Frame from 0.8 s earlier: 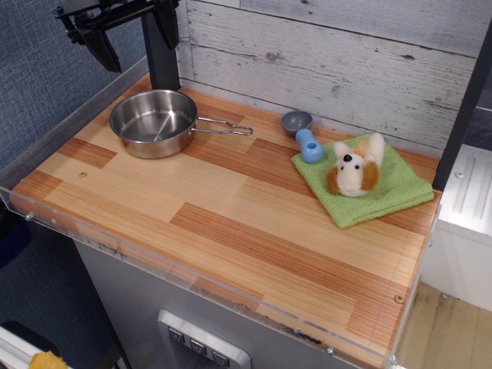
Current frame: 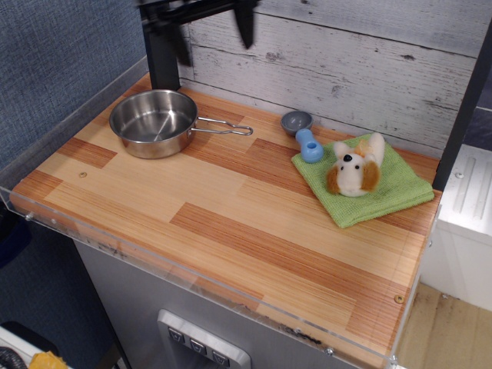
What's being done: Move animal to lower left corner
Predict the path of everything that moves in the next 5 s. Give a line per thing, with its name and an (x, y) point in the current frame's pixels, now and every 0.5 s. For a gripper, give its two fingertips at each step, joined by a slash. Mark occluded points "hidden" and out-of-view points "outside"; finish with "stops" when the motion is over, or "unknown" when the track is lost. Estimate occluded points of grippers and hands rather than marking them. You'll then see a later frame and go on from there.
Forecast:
white and brown plush dog: (356, 167) (356, 167) (356, 167) (357, 167) (367, 167) (372, 167) (373, 166) (372, 165) (376, 147) (359, 110) (284, 112)
black robot gripper: (186, 65)/(248, 48) (227, 99)/(289, 89) (268, 133)/(331, 129) (303, 167)/(365, 171) (318, 176)/(379, 182) (327, 179)/(388, 185) (336, 178)/(383, 183) (346, 177)/(377, 181) (356, 158)/(374, 160) (338, 118)/(353, 120) (262, 122)/(278, 122)

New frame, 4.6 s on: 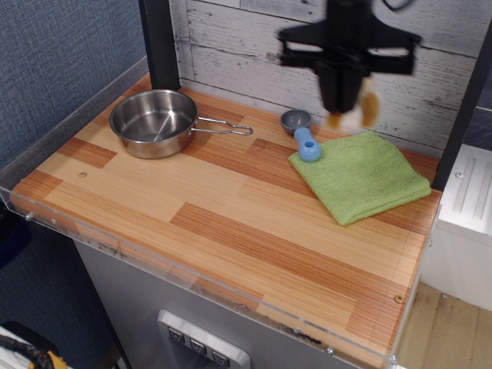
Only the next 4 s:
white and brown plush dog: (353, 103) (266, 114) (180, 125) (93, 136) (73, 153) (69, 168) (63, 174) stops
black robot gripper: (331, 111)/(346, 113) (245, 124)/(261, 124) (160, 137)/(175, 135) (75, 150)/(90, 146) (57, 167)/(72, 163) (53, 183)/(71, 178) (42, 191)/(74, 182) (31, 183)/(88, 169) (35, 120)/(100, 106)

